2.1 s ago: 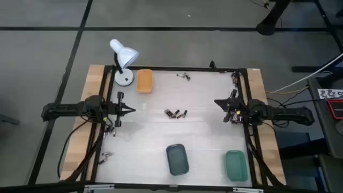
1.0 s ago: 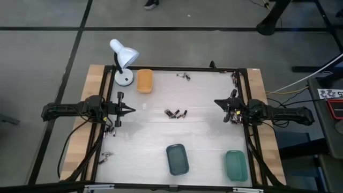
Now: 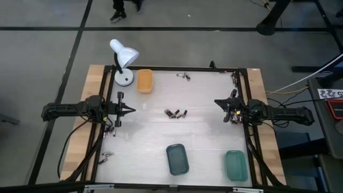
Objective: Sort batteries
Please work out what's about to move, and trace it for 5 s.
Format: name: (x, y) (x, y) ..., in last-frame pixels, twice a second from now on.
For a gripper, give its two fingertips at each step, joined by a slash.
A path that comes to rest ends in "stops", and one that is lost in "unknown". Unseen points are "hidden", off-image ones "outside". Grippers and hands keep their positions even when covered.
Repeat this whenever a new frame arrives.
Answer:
robot's left gripper: (136, 111)/(136, 111) (136, 111)/(136, 111) (136, 111)/(136, 111) (136, 111)/(136, 111) (136, 111)/(136, 111) (133, 108)/(133, 108) (131, 105)/(131, 105) (134, 101)/(134, 101) (149, 100)/(149, 103) (153, 99)/(154, 106) (153, 99)/(154, 106)
robot's right gripper: (214, 101)/(214, 101) (214, 101)/(214, 101) (214, 101)/(214, 101) (214, 101)/(214, 101) (215, 100)/(215, 99) (217, 101)/(217, 100) (205, 100)/(205, 100) (190, 107)/(190, 101) (189, 114)/(187, 107) (186, 118)/(183, 112) (186, 112)/(185, 109)

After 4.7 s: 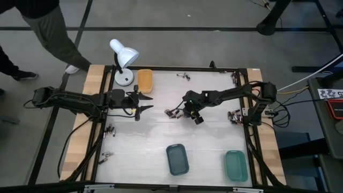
black and copper battery: (185, 114) (186, 112) (185, 107) hidden hidden hidden hidden hidden hidden hidden (176, 154)
robot's left gripper: (153, 99)/(154, 106) (153, 100)/(154, 106) (153, 100)/(153, 106) (153, 101)/(154, 108) (154, 106)/(153, 112) (153, 107)/(153, 113) (153, 107)/(153, 113) (153, 107)/(153, 113) (153, 107)/(152, 114) (153, 107)/(153, 113) (154, 105)/(154, 111)
robot's right gripper: (186, 117)/(183, 111) (186, 111)/(186, 111) (191, 110)/(191, 109) (191, 109)/(191, 105) (193, 107)/(196, 104) (199, 101)/(204, 99) (203, 106)/(206, 105) (200, 107)/(201, 106) (181, 116)/(182, 115) (175, 147)/(175, 145) (176, 155)/(176, 152)

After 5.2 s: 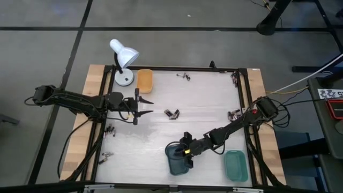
robot's right gripper: (175, 156)/(175, 152) (172, 143)/(172, 137) (174, 117)/(174, 112) (175, 114)/(175, 110) (175, 115)/(174, 110) (176, 111)/(175, 109) (175, 107)/(175, 106) (174, 117)/(174, 115) (177, 142)/(176, 140) (177, 156)/(177, 154) (177, 155)/(177, 151)

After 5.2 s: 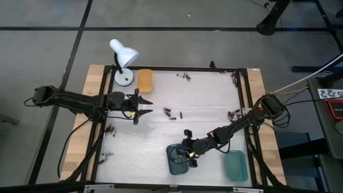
black and copper battery: (168, 113) (168, 113) (168, 113) (168, 113) (168, 113) (168, 113) (167, 114) (164, 117) (162, 120) (159, 124) (156, 128)
robot's left gripper: (153, 104)/(153, 110) (153, 104)/(153, 110) (153, 104)/(153, 110) (157, 110)/(156, 116) (156, 112)/(155, 118) (155, 115)/(154, 121) (155, 114)/(155, 120) (155, 114)/(155, 120) (155, 114)/(155, 120) (150, 107)/(151, 112) (152, 108)/(153, 114)
robot's right gripper: (176, 154)/(176, 149) (174, 147)/(173, 142) (170, 118)/(171, 114) (169, 103)/(171, 100) (166, 107)/(167, 104) (166, 110)/(167, 107) (167, 111)/(168, 107) (167, 111)/(168, 108) (169, 110)/(169, 109) (176, 105)/(176, 104) (174, 123)/(175, 121)

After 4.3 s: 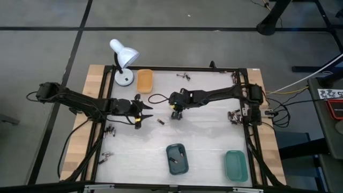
black and copper battery: hidden hidden (174, 135) hidden hidden hidden hidden hidden (175, 154) stops
black and copper battery: (161, 122) (157, 126) (154, 131) (150, 136) (145, 142) (140, 148) (139, 152) (139, 152) (148, 147) (163, 152) (171, 153)
robot's left gripper: (153, 109)/(153, 114) (151, 107)/(151, 113) (156, 113)/(156, 119) (160, 115)/(160, 121) (152, 139)/(149, 144) (142, 144)/(140, 150) (138, 150)/(136, 155) (141, 151)/(141, 152) (149, 146)/(149, 148) (165, 151)/(165, 153) (175, 155)/(174, 157)
robot's right gripper: (174, 105)/(175, 104) (174, 112)/(174, 111) (177, 136)/(177, 135) (180, 152)/(180, 150) (176, 158)/(176, 156) (178, 157)/(178, 150) (172, 156)/(173, 149) (170, 154)/(171, 146) (165, 146)/(167, 139) (172, 131)/(176, 125) (186, 121)/(191, 116)

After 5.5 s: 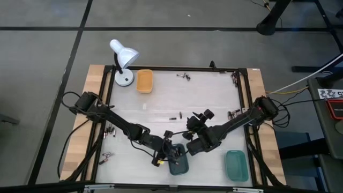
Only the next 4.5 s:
robot's left gripper: (177, 150)/(174, 156) (171, 132)/(170, 139) (151, 131)/(152, 136) (134, 142)/(136, 146) (122, 155)/(125, 159) (110, 160)/(113, 163) (105, 160)/(108, 164) (103, 160)/(105, 164) (102, 161)/(103, 163) (103, 164)/(104, 165)
robot's right gripper: (188, 117)/(193, 112) (191, 105)/(196, 101) (192, 98)/(195, 92) (204, 97)/(206, 90) (215, 102)/(218, 96) (214, 105)/(216, 99) stops

